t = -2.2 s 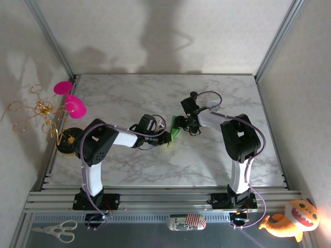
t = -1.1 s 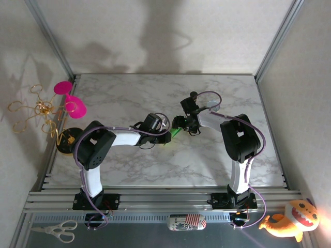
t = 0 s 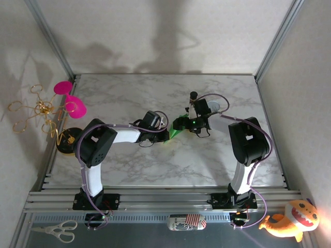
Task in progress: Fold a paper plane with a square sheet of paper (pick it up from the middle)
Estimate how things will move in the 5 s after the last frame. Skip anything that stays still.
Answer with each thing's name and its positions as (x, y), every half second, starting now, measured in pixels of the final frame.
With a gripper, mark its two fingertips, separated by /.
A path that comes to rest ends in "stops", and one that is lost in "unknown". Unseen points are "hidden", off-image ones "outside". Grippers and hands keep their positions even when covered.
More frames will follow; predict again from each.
robot's right gripper: (174, 128)/(186, 130) (175, 128)/(187, 130) (178, 129)/(188, 131) (178, 130)/(188, 131) (178, 130)/(188, 131) (175, 129)/(187, 131) (179, 130)/(188, 131) (180, 130)/(188, 131) (179, 129)/(188, 130) (172, 127)/(175, 128) (173, 130)/(176, 131)

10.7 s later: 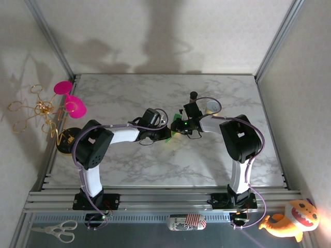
robot's left gripper: (170, 136)/(171, 136) (171, 137)/(171, 137) (170, 138)/(171, 138) (170, 138)/(170, 138) (170, 138)/(171, 138) (175, 131)/(175, 131) (173, 132)/(173, 132) stops
robot's right gripper: (171, 130)/(175, 131) (172, 130)/(174, 131) (173, 128)/(176, 129) (176, 119)/(179, 120) (175, 122)/(177, 122) (174, 122)/(177, 122) (174, 120)/(177, 120) (176, 123)/(178, 123) (176, 125)/(177, 125) (175, 126)/(176, 126) (184, 116)/(185, 117)

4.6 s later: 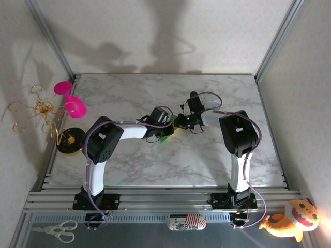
robot's left gripper: (172, 131)/(172, 131) (172, 131)/(172, 131) (172, 131)/(172, 131) (173, 132)/(174, 132) (172, 133)/(172, 133) (168, 137)/(168, 137) (166, 140)/(166, 140) (164, 143)/(164, 143) (147, 116)/(157, 114) (121, 117)/(137, 111) (123, 118)/(139, 112)
robot's right gripper: (175, 125)/(176, 126) (186, 115)/(187, 115) (177, 116)/(178, 116) (175, 126)/(176, 126) (175, 125)/(176, 125) (174, 125)/(175, 125) (174, 125)/(175, 125) (174, 125)/(175, 125) (176, 116)/(182, 117) (168, 119)/(179, 121) (171, 125)/(179, 127)

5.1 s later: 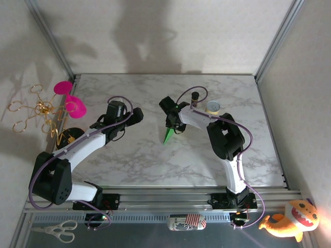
green folded paper: (172, 126) (169, 125) (158, 123) (156, 127) (157, 131) stops
robot's left gripper: (124, 118)/(139, 112) (123, 119)/(137, 112) (126, 127)/(135, 118) (142, 132)/(145, 129) (147, 133)/(149, 131) (149, 132)/(151, 130) (153, 130)/(154, 128) (151, 129)/(151, 129) (146, 132)/(146, 132) stops
robot's right gripper: (172, 125)/(179, 127) (176, 125)/(176, 125) (162, 119)/(162, 119) (161, 127)/(161, 127) (162, 128)/(162, 128) (162, 130)/(163, 130) (162, 131)/(163, 131) (164, 131)/(165, 131) (169, 131)/(169, 131) stops

